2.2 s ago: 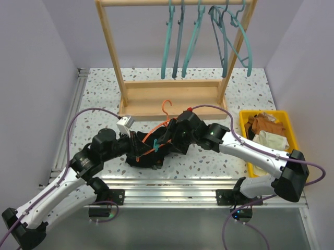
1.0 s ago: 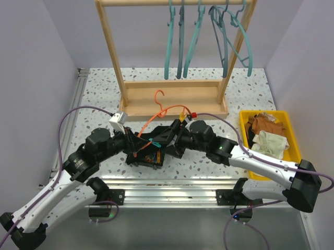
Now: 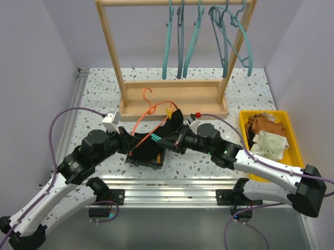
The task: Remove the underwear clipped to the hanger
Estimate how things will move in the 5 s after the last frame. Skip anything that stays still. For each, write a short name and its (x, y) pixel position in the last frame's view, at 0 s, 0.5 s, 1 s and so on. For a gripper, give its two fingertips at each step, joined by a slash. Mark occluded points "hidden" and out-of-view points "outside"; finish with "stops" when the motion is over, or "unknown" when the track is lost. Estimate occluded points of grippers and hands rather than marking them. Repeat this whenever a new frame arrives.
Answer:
orange hanger: (152, 119) (132, 105) (124, 101) (130, 105) (150, 124) (156, 129) (156, 129) (155, 126) (128, 112) (115, 108) (114, 108)
black underwear: (156, 137) (145, 128) (141, 125) (144, 129) (149, 137) (151, 139) stops
teal clothespin: (157, 138) (165, 153) (158, 154) (154, 157) stops
yellow clothespin: (170, 113) (149, 97) (142, 94) (150, 100) (175, 124) (181, 130) (181, 130) (181, 125) (169, 132) (155, 155) (157, 156)
robot's left gripper: (138, 138)/(140, 139) (119, 131)/(121, 131) (112, 131)/(114, 131) (116, 135)/(118, 135) (136, 147)/(138, 148) (138, 148)/(140, 149) (138, 148)/(139, 149) (136, 147)/(138, 148) (117, 139)/(120, 139) (106, 136)/(109, 136) (105, 138)/(107, 138)
robot's right gripper: (158, 143)/(159, 143) (169, 157)/(169, 157) (160, 157)/(163, 157) (157, 154)/(169, 156) (179, 139)/(191, 146) (182, 133)/(189, 145) (180, 127)/(184, 139) (181, 127)/(182, 129) (173, 133)/(174, 134) (155, 159)/(158, 159) (154, 152)/(165, 151)

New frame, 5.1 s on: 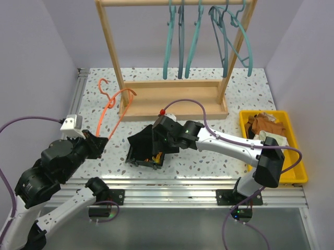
orange hanger: (114, 108) (111, 109) (110, 110) (110, 110) (114, 106) (118, 91) (130, 61) (129, 36) (135, 34) (142, 33) (142, 35)
black underwear: (150, 141) (150, 141) (150, 141) (149, 141) (151, 132) (151, 124) (181, 142) (203, 159) (209, 163) (228, 156) (240, 136)
robot's left gripper: (105, 138)/(107, 138) (103, 139)/(105, 139) (101, 141)/(103, 141) (101, 141)/(104, 141) (103, 135)/(105, 135) (106, 121)/(108, 122) (123, 92)/(126, 92) (123, 62)/(126, 63) (131, 57)/(134, 58) (120, 59)/(143, 60) (99, 90)/(117, 96)
robot's right gripper: (154, 152)/(166, 151) (148, 146)/(162, 147) (149, 138)/(161, 146) (153, 139)/(153, 140) (156, 124)/(156, 124) (145, 110)/(145, 110) (178, 134)/(179, 134) (200, 156)/(200, 156) (209, 158)/(209, 159) (221, 147)/(221, 147) (242, 117)/(243, 117)

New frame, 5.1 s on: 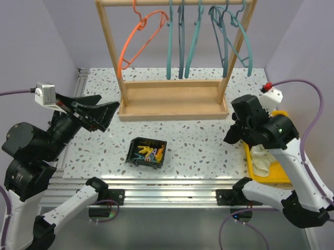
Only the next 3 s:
black underwear: (241, 133) (262, 142) (264, 150) stops
robot's left gripper: (101, 95)/(118, 101) (105, 114)/(119, 120) (108, 122)/(123, 127) (109, 122)/(125, 126) (114, 122)/(130, 126) (124, 126)/(140, 126) (128, 129)/(142, 127)
robot's right gripper: (246, 118)/(247, 118) (272, 134)/(273, 135) (262, 159)/(262, 159) (254, 138)/(269, 151) (246, 124)/(263, 138) (220, 142)/(233, 146) (219, 160)/(229, 153)

